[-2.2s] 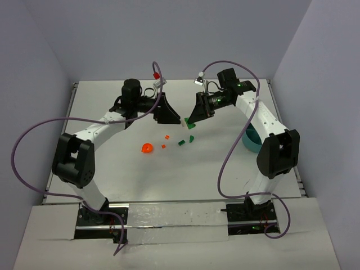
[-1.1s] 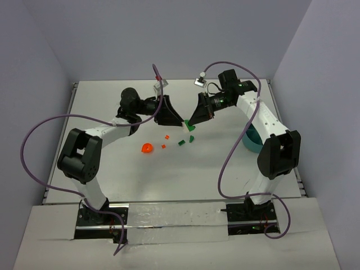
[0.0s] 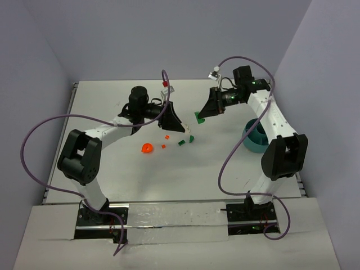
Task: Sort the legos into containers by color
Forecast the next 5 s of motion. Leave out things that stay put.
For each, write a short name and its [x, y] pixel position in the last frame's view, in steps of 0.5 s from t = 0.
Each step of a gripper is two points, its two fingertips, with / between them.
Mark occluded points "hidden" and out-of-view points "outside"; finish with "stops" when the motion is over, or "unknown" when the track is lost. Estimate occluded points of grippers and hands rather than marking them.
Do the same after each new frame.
large green lego brick: [200, 117] [227, 115] [254, 113] [255, 115] [253, 120] [252, 124] [253, 127] [253, 127] hidden hidden hidden
white lego brick: [187, 129] [184, 130] [182, 131] [182, 131] [182, 130] [182, 129] [182, 129] [183, 127] [181, 122] [175, 116] hidden
robot's left gripper: [186, 128]/[185, 130] [180, 134]/[182, 136] [179, 129]/[181, 132] [179, 129]/[181, 131] [179, 128]/[181, 130] [179, 127]/[182, 130] [179, 127]/[182, 129] [180, 125]/[181, 126] [179, 122]/[179, 121] [177, 116]/[176, 113] [177, 115]/[176, 112]
robot's right gripper: [198, 116]/[199, 116] [230, 112]/[235, 111] [251, 112]/[257, 109] [253, 110]/[258, 106] [250, 118]/[254, 114] [250, 120]/[254, 116] [248, 122]/[255, 115] [230, 107]/[239, 100] [184, 125]/[192, 115] [175, 126]/[183, 115] [176, 120]/[183, 113]

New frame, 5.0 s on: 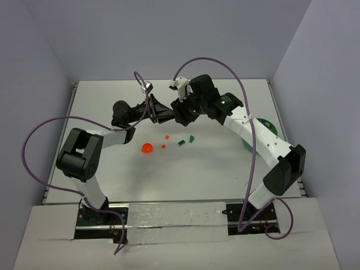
robot's left gripper: [177, 115]/[176, 112] [177, 115]/[176, 112] [169, 117]/[170, 109] [159, 105]/[167, 104] [158, 107]/[168, 107] [158, 107]/[168, 106] [158, 106]/[168, 106] [155, 104]/[166, 105] [144, 97]/[157, 104] [139, 100]/[153, 107] [130, 97]/[145, 101]
robot's right gripper: [176, 120]/[183, 113] [177, 116]/[180, 112] [198, 122]/[201, 118] [251, 143]/[255, 139] [256, 140]/[259, 136] [257, 139]/[260, 135] [256, 140]/[262, 133] [250, 119]/[262, 109] [225, 114]/[239, 104] [202, 122]/[213, 112] [188, 137]/[197, 130]

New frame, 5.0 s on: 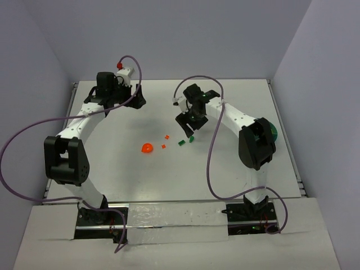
small green sloped lego: [192, 138] [192, 138] [192, 138] [192, 138] [192, 138] hidden hidden hidden hidden hidden [254, 124]
robot's left gripper: [130, 97]/[146, 102] [129, 99]/[144, 103] [129, 97]/[144, 100] [130, 97]/[145, 100] [130, 96]/[145, 98] [130, 96]/[145, 98] [132, 92]/[147, 95] [142, 93]/[156, 96] stops
robot's right gripper: [188, 137]/[197, 129] [187, 144]/[199, 137] [190, 143]/[198, 133] [190, 141]/[196, 132] [191, 141]/[196, 134] [191, 141]/[194, 137] [199, 126]/[202, 122] [244, 109]/[249, 105] [254, 118]/[258, 114] [253, 124]/[258, 120] [251, 127]/[258, 120]

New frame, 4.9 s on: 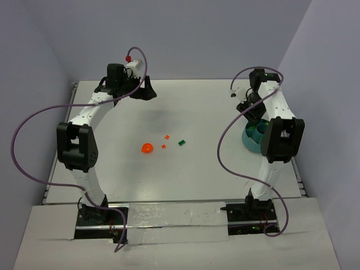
robot's left gripper: [143, 92]/[156, 95] [142, 92]/[156, 95] [138, 92]/[149, 93] [134, 95]/[144, 96] [130, 94]/[141, 95] [130, 94]/[141, 95] [131, 90]/[141, 90] [140, 90]/[150, 91] stops
robot's right gripper: [252, 126]/[257, 120] [243, 122]/[251, 113] [197, 134]/[197, 123] [177, 145]/[174, 136] [182, 150]/[177, 142] [182, 144]/[181, 143] [205, 122]/[205, 120] [252, 115]/[253, 113] [258, 121]/[259, 119] [257, 121]/[257, 119] [255, 122]/[256, 119]

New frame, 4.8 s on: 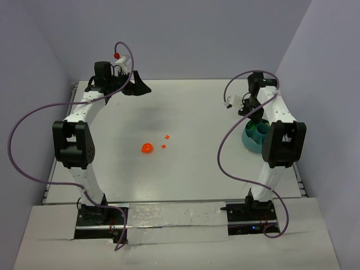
round orange lego piece: [147, 148] [147, 148] [147, 148] [147, 148] [147, 148] [150, 141] [162, 115] [172, 106] [177, 107] [179, 106] [226, 114]
robot's left gripper: [140, 89]/[151, 90] [140, 89]/[151, 90] [135, 95]/[146, 96] [131, 131]/[138, 136] [142, 144]/[146, 146] [147, 146]/[148, 146] [158, 107]/[158, 107] [172, 104]/[172, 104] [175, 104]/[175, 104] [172, 102]/[181, 105] [154, 89]/[168, 93]
robot's right gripper: [255, 122]/[256, 120] [255, 122]/[256, 118] [233, 101]/[238, 89] [202, 113]/[213, 104] [201, 118]/[212, 109] [200, 119]/[210, 112] [184, 105]/[192, 101] [175, 106]/[182, 105] [179, 105]/[182, 104] [181, 104]/[181, 104] [226, 107]/[226, 107]

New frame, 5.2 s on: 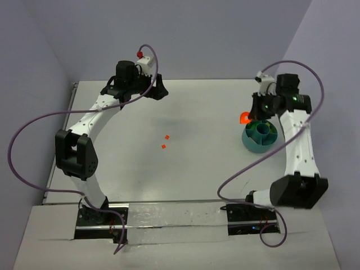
round orange lego piece: [245, 118] [276, 140] [278, 138] [273, 136] [270, 139] [268, 141] hidden [268, 141] stops
robot's left gripper: [154, 88]/[168, 93] [156, 92]/[169, 97] [154, 93]/[168, 97] [150, 93]/[165, 96] [149, 94]/[164, 97] [149, 95]/[164, 98] [131, 93]/[145, 92] [124, 93]/[138, 92] [123, 96]/[137, 95] stops
robot's right gripper: [250, 117]/[250, 117] [282, 141]/[282, 141] [283, 139]/[283, 139] [278, 135]/[278, 135] [274, 136]/[277, 136] [267, 123]/[274, 124] [196, 111]/[208, 102] [169, 136]/[175, 125] [166, 139]/[171, 130] [165, 139]/[168, 133] [166, 138]/[167, 136]

